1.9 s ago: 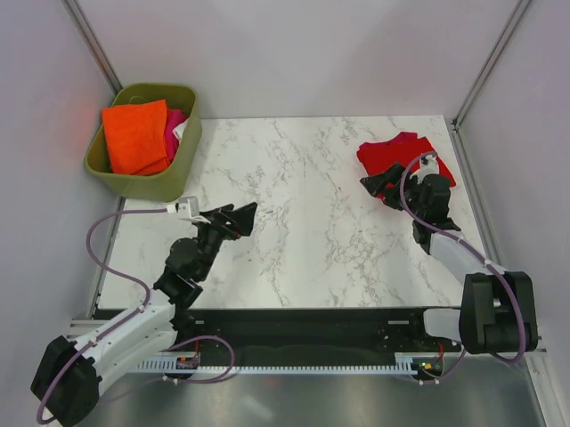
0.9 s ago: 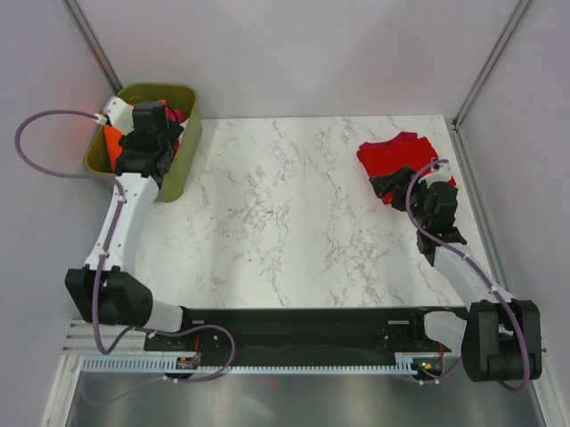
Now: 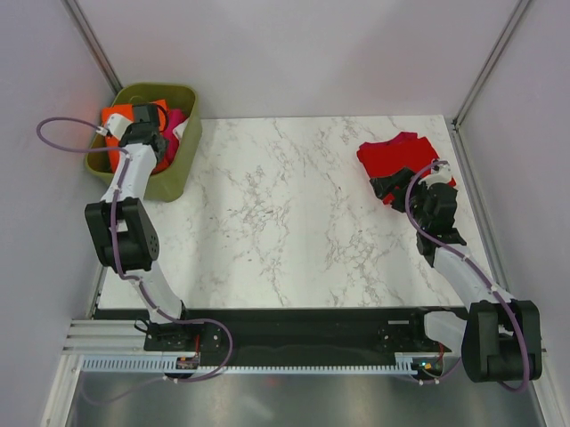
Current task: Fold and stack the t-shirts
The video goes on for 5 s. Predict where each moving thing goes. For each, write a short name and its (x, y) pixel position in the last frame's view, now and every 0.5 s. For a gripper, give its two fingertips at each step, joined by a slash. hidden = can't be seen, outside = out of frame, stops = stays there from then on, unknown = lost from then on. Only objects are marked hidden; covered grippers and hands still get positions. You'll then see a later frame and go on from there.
orange t-shirt: (136, 137) (138, 136) (146, 135) (168, 145) (279, 158) (321, 232) (321, 232) (321, 232) (321, 232) (321, 227) (324, 217)
robot's left gripper: (152, 160)/(158, 149) (155, 146)/(155, 145) (142, 127)/(142, 127) (144, 100)/(145, 99) (266, 118)/(267, 116) (241, 219)/(263, 208) (275, 189)/(294, 182) (273, 179)/(291, 172) (271, 182)/(288, 175) (275, 194)/(291, 187) (280, 193)/(291, 188)
robot's right gripper: (372, 180)/(391, 189) (379, 180)/(401, 189) (369, 181)/(390, 188) (374, 179)/(395, 185) (375, 179)/(396, 185) (368, 187)/(383, 194) (345, 197)/(360, 201) (322, 217)/(332, 218) (326, 212)/(338, 214) (325, 215)/(325, 215) (340, 191)/(340, 191)

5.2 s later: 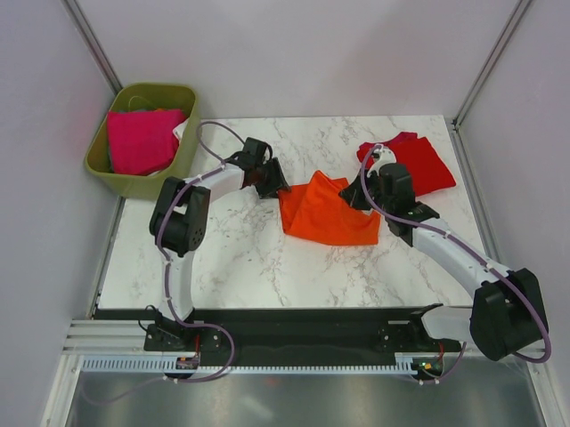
orange t-shirt: (327, 213) (321, 204) (314, 204) (324, 208) (326, 209) (326, 209) (326, 209) (326, 210) (324, 211) (323, 210) (312, 204)
robot's left gripper: (279, 196)/(290, 191) (272, 197)/(272, 197) (226, 196)/(233, 186) (254, 176)/(267, 167) (293, 181)/(307, 179) (291, 188)/(300, 188) (288, 188)/(288, 188) (285, 189)/(298, 188) (294, 190)/(304, 190) (287, 189)/(287, 189) (224, 165)/(224, 165)
robot's right gripper: (341, 193)/(341, 193) (355, 192)/(355, 192) (375, 190)/(375, 190) (370, 187)/(370, 187) (369, 187)/(369, 187) (369, 187)/(369, 187) (368, 188)/(368, 188) (368, 189)/(368, 189) (368, 189)/(368, 189) (370, 189)/(370, 189) (373, 193)/(373, 193)

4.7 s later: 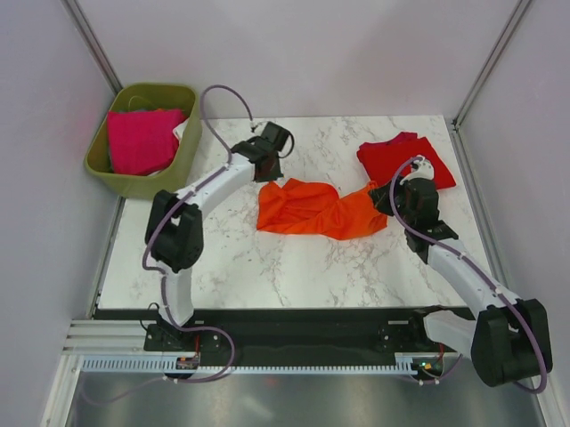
orange t-shirt: (320, 210) (309, 201) (307, 208) (292, 226) (273, 234) (273, 234) (273, 234) (273, 234) (273, 234) (277, 232) (281, 220)
folded red t-shirt stack: (405, 166) (405, 166) (405, 166) (405, 166) (405, 166) (405, 166) (415, 166) (424, 165) stops
robot's left gripper: (269, 177)/(269, 177) (217, 173)/(217, 173) (155, 161)/(155, 161) (177, 215)/(177, 215) (183, 219)/(183, 219) (190, 220)/(190, 220) stops
robot's right gripper: (371, 192)/(371, 192) (372, 193)/(372, 193) (395, 155)/(395, 155) (398, 213)/(417, 221) (353, 224)/(368, 227) (352, 188)/(362, 190) (355, 173)/(363, 175) (366, 162)/(379, 166) (341, 210)/(356, 209) (344, 236)/(344, 236) (319, 166)/(319, 166)

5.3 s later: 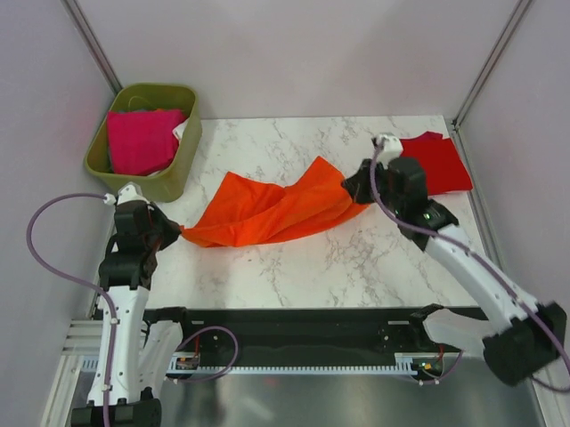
orange t-shirt: (280, 208) (291, 229) (291, 230) (291, 230) (291, 230) (296, 212) (309, 181) (316, 225) (297, 187) (289, 77) (285, 132)
robot's left gripper: (176, 224)/(176, 224) (174, 225)/(174, 225) (175, 225)/(175, 225) (176, 225)/(176, 225) (176, 225)/(176, 225) (174, 210)/(174, 210) (123, 167)/(123, 167) (142, 157)/(142, 157) (177, 116)/(177, 116) (162, 50)/(162, 50) (205, 153)/(205, 153)
robot's right gripper: (343, 182)/(343, 182) (359, 236)/(377, 237) (344, 226)/(357, 227) (336, 218)/(347, 218) (340, 213)/(340, 213) (355, 164)/(355, 164) (481, 121)/(481, 121) (478, 92)/(478, 92) (405, 76)/(405, 76) (425, 7)/(425, 7) (381, 126)/(381, 126)

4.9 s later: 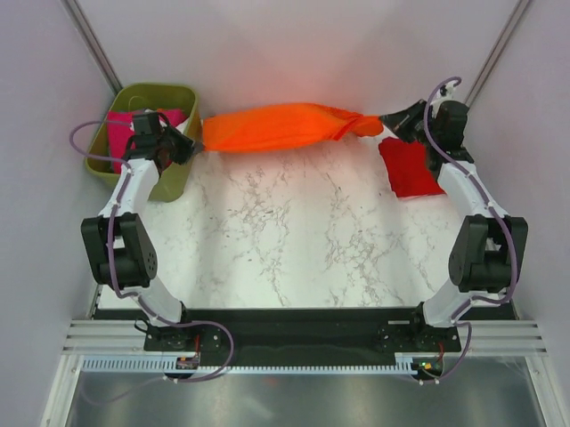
orange t-shirt: (285, 127) (287, 165) (295, 187) (298, 197) (298, 197) (298, 194) stops
robot's left gripper: (202, 146)/(202, 146) (211, 194)/(211, 194) (209, 230)/(209, 230) (199, 237)/(199, 237) (201, 228)/(201, 228) (203, 213)/(203, 213) (206, 206)/(206, 206) (205, 205)/(205, 205) (206, 203)/(206, 203) (203, 209)/(209, 196) (205, 233)/(210, 220)
robot's right gripper: (382, 118)/(382, 118) (381, 167)/(381, 167) (386, 208)/(386, 208) (387, 236)/(387, 236) (390, 224)/(390, 224) (390, 195)/(390, 195) (386, 186)/(386, 186) (382, 175)/(382, 175) (377, 171)/(377, 171) (374, 167)/(383, 172) (385, 209)/(392, 217)

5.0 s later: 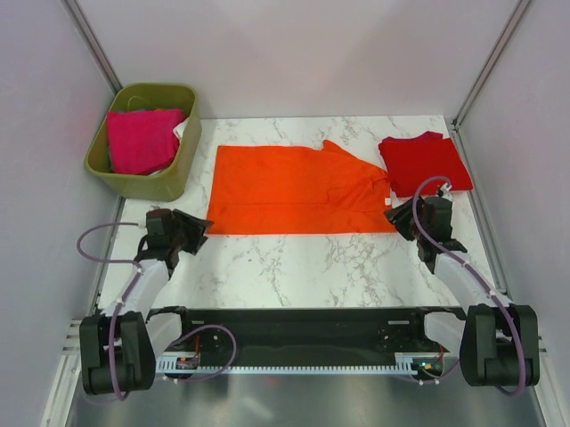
orange t-shirt: (298, 190) (298, 190) (298, 190) (298, 190) (298, 189) (297, 189) (299, 186) (303, 181) (295, 177) (299, 180) (300, 100)
robot's left gripper: (205, 236)/(211, 222) (212, 244)/(216, 230) (210, 241)/(213, 228) (210, 235)/(211, 226) (211, 228)/(211, 228) (204, 216)/(204, 216) (206, 229)/(206, 229) (190, 183)/(190, 183) (142, 145)/(142, 145) (177, 130)/(177, 130) (173, 77)/(173, 77)
robot's right gripper: (385, 212)/(392, 219) (390, 225)/(395, 234) (394, 230)/(394, 230) (395, 230)/(395, 230) (393, 228)/(393, 228) (397, 214)/(397, 214) (397, 221)/(397, 221) (409, 174)/(409, 174) (460, 125)/(460, 125) (420, 114)/(420, 114) (425, 60)/(425, 60)

